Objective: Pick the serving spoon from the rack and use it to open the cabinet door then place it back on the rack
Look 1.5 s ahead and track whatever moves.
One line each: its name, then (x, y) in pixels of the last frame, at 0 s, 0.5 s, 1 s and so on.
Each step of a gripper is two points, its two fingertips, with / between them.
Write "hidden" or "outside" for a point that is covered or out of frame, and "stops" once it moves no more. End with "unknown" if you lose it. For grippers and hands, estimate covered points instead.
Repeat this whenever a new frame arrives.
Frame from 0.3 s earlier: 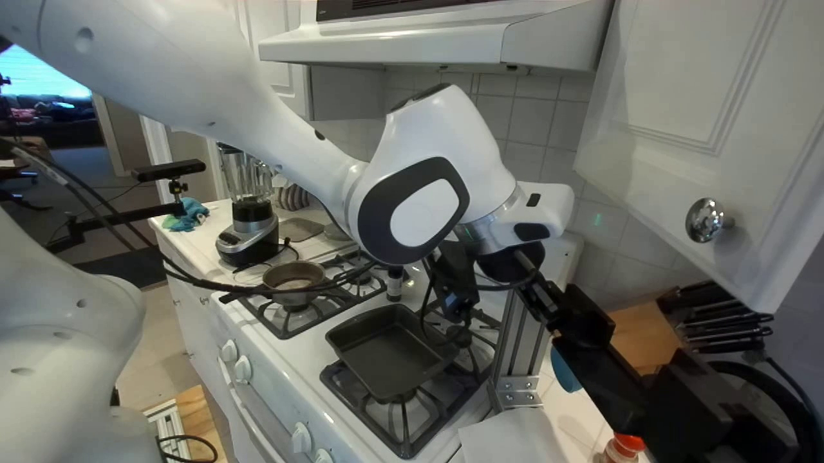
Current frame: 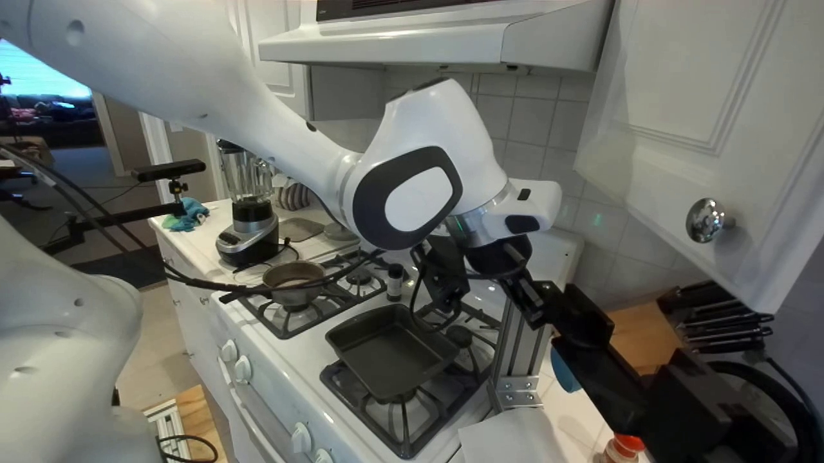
gripper: (537, 325)/(536, 324) (507, 343)/(496, 329) (471, 319)/(444, 291) (435, 259)/(399, 237)

